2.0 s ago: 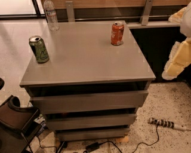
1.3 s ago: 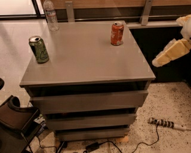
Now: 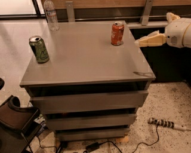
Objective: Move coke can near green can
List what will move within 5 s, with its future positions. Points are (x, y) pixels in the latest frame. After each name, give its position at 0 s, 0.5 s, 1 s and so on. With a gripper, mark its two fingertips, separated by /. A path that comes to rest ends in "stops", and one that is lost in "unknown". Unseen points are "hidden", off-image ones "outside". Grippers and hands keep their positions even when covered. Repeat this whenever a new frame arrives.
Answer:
robot gripper: (136, 43)/(168, 14) (131, 37)/(161, 15) (126, 34)/(153, 17) (121, 34)/(146, 19) (116, 33)/(138, 21) (112, 35)/(133, 23) (111, 34)/(126, 25) (111, 32)/(120, 26) (111, 32)/(118, 27) (110, 32)/(116, 27) (110, 31)/(116, 26)

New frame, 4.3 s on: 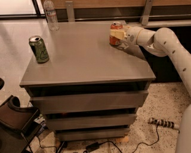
red coke can: (116, 34) (115, 33) (116, 30) (112, 29) (97, 34) (82, 39) (67, 42) (63, 43) (60, 45) (56, 51) (53, 55)
robot gripper: (111, 32)/(116, 27) (110, 32)/(116, 26) (111, 29)/(117, 23) (106, 29)/(112, 21) (90, 35)/(96, 25) (75, 41)/(80, 29) (60, 43)/(66, 30) (55, 43)/(61, 32) (53, 45)/(59, 34) (49, 52)/(54, 40) (46, 57)/(51, 45)

